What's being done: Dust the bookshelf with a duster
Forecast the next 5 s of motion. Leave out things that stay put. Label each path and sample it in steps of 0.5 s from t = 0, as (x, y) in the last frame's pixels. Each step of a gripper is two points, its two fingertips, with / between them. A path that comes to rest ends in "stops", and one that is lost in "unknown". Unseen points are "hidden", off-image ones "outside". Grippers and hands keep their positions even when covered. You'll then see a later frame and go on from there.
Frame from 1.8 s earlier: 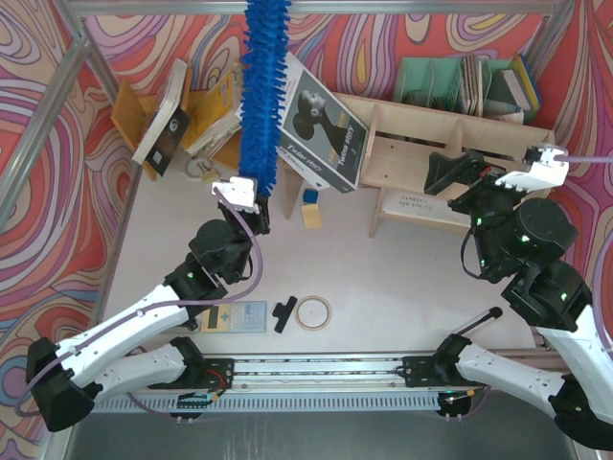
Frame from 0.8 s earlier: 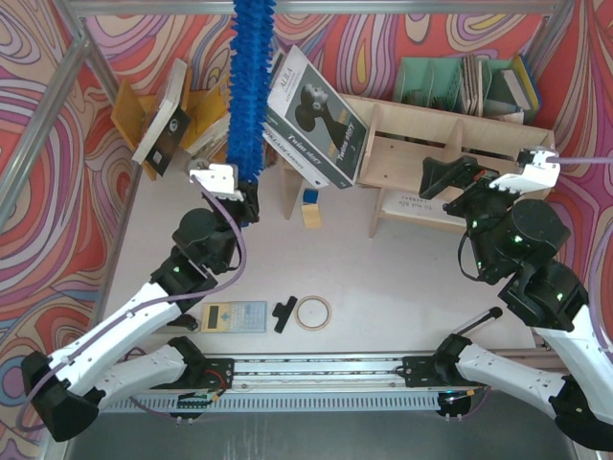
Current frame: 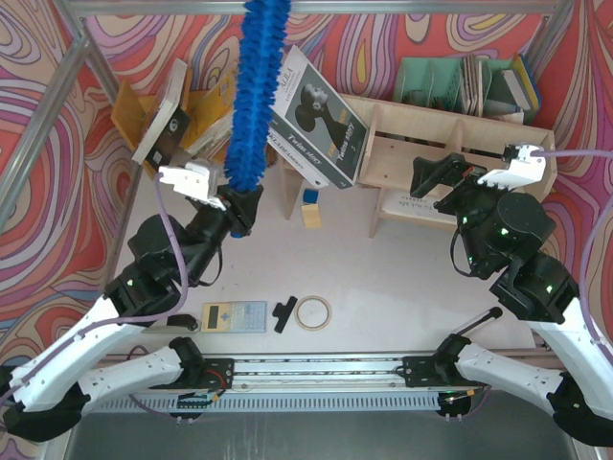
blue microfiber duster: (254, 109) (285, 116) (316, 125) (332, 138) (311, 122) (338, 142) (341, 145) (344, 147) (359, 148) (321, 125) (272, 107)
robot's left gripper: (251, 182)/(262, 185) (282, 194)/(293, 195) (309, 212)/(319, 212) (322, 221)/(331, 221) (299, 208)/(309, 207) (321, 221)/(331, 222) (308, 213)/(318, 213) (324, 226)/(334, 226) (341, 228)/(350, 228) (318, 217)/(328, 217) (260, 185)/(271, 186)
robot's right gripper: (420, 159)/(459, 170) (420, 164)/(459, 175) (419, 167)/(458, 177) (426, 168)/(464, 179) (426, 169)/(464, 181) (426, 172)/(465, 184) (429, 174)/(468, 185) stops

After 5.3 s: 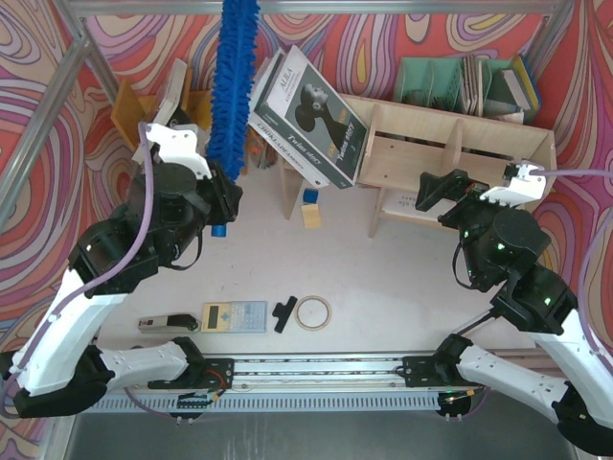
blue microfiber duster: (232, 102) (245, 107) (240, 107) (237, 117) (218, 136) (241, 150) (260, 164) (267, 171) (268, 176) (268, 183) (268, 181)
robot's left gripper: (229, 190)/(240, 189) (238, 197)/(250, 198) (226, 198)/(238, 199) (203, 201)/(215, 202) (197, 217)/(209, 217) (231, 225)/(241, 225) (245, 233)/(256, 233) (250, 248)/(260, 248) (241, 236)/(251, 237) (250, 254)/(259, 255) (251, 250)/(261, 250)
robot's right gripper: (426, 174)/(466, 186) (426, 174)/(465, 186) (426, 175)/(465, 186) (427, 175)/(466, 187) (427, 175)/(465, 187) (427, 175)/(466, 187) (427, 175)/(465, 187) (427, 175)/(466, 187) (428, 176)/(467, 187) (429, 178)/(471, 186) (416, 204)/(458, 203)

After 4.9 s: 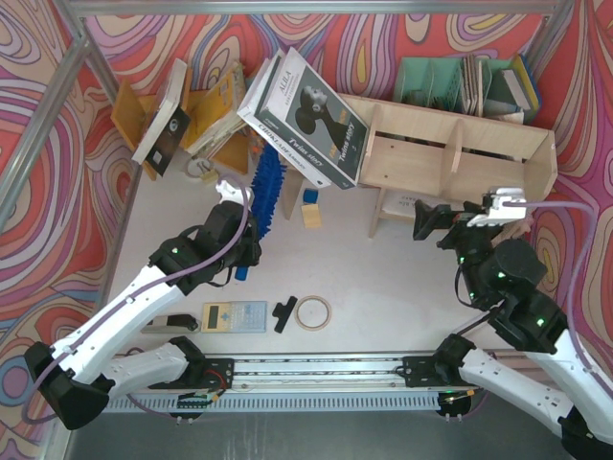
blue microfiber duster: (268, 181) (268, 182) (267, 183) (270, 198) (267, 199) (268, 209) (257, 193) (265, 207) (245, 194) (222, 169) (218, 140)
robot's left gripper: (251, 250)/(261, 251) (253, 251)/(262, 251) (251, 252)/(261, 252) (252, 266)/(261, 266) (248, 258)/(258, 259) (251, 283)/(260, 283) (246, 262)/(255, 262) (252, 274)/(261, 274) (234, 262)/(244, 262) (209, 249)/(219, 248) (209, 233)/(219, 234)
robot's right gripper: (420, 201)/(462, 201) (438, 197)/(480, 198) (423, 216)/(464, 215) (421, 217)/(462, 217) (422, 216)/(462, 216) (423, 216)/(464, 217) (423, 217)/(464, 217) (423, 219)/(464, 218) (427, 219)/(467, 218) stops

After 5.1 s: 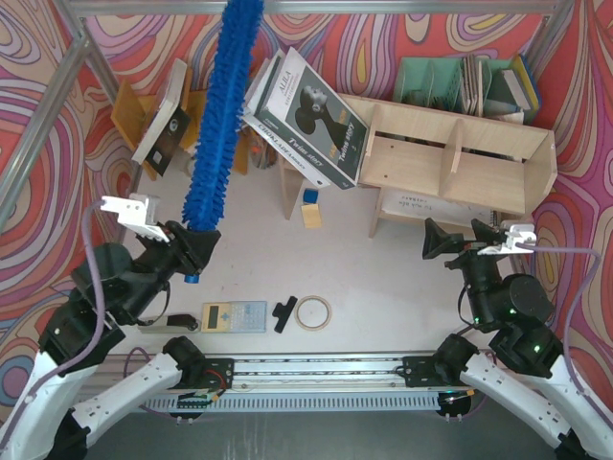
blue microfiber duster: (218, 136) (278, 122) (329, 154) (363, 199) (375, 217) (376, 224) (380, 223) (383, 218) (382, 218) (374, 218) (357, 209)
robot's left gripper: (210, 230)/(219, 232) (252, 205)/(260, 209) (315, 245)/(323, 250) (321, 270)/(331, 274) (336, 286)/(345, 291) (331, 291)/(340, 296) (333, 288)/(342, 293) (339, 283)/(348, 289) (336, 289)/(345, 295) (329, 280)/(338, 285) (311, 274)/(321, 278)
robot's right gripper: (430, 219)/(470, 218) (439, 219)/(479, 220) (448, 218)/(487, 222) stops

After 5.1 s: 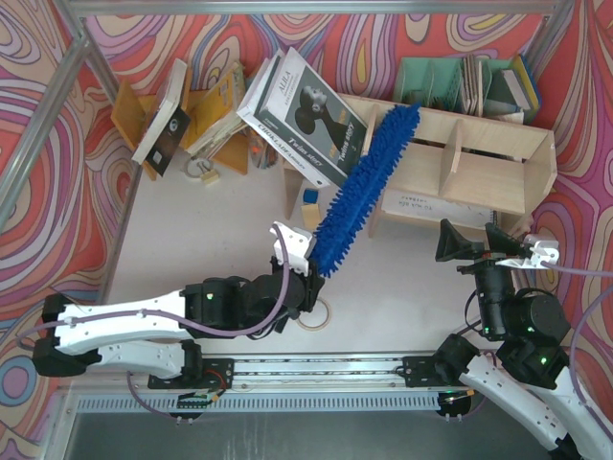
blue microfiber duster: (353, 207) (388, 217) (378, 231) (366, 242) (370, 241) (348, 228) (363, 222) (370, 212) (377, 207) (376, 212) (397, 205)
robot's left gripper: (315, 275)/(324, 279) (345, 283)/(354, 288) (337, 296)/(346, 301) (315, 304)/(324, 310) (321, 304)/(329, 310) (309, 293)/(319, 297) (332, 296)/(342, 301) (312, 286)/(323, 289) (341, 275)/(352, 279) (325, 286)/(336, 290) (343, 277)/(353, 283)

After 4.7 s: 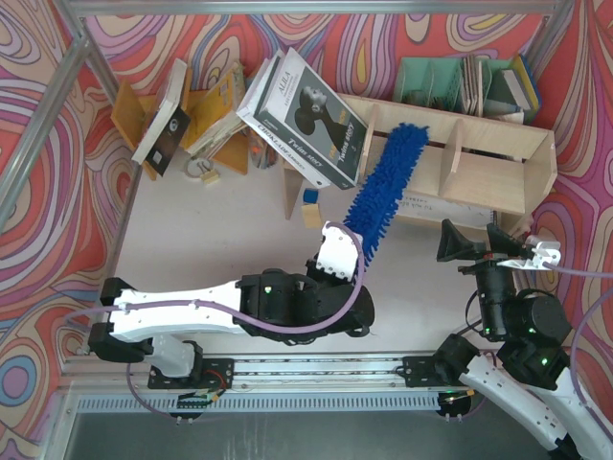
blue microfiber duster: (373, 215) (416, 197) (438, 204) (440, 210) (439, 215) (451, 225) (459, 221) (462, 220) (446, 228) (456, 211) (437, 210)
robot's left gripper: (331, 283)/(342, 287) (353, 272)/(363, 280) (380, 281)/(390, 289) (379, 274)/(388, 281) (380, 276)/(389, 283) (399, 285)/(408, 292) (398, 280)/(407, 287) (401, 280)/(410, 287) (389, 282)/(398, 288) (395, 269)/(404, 276) (379, 268)/(388, 274)

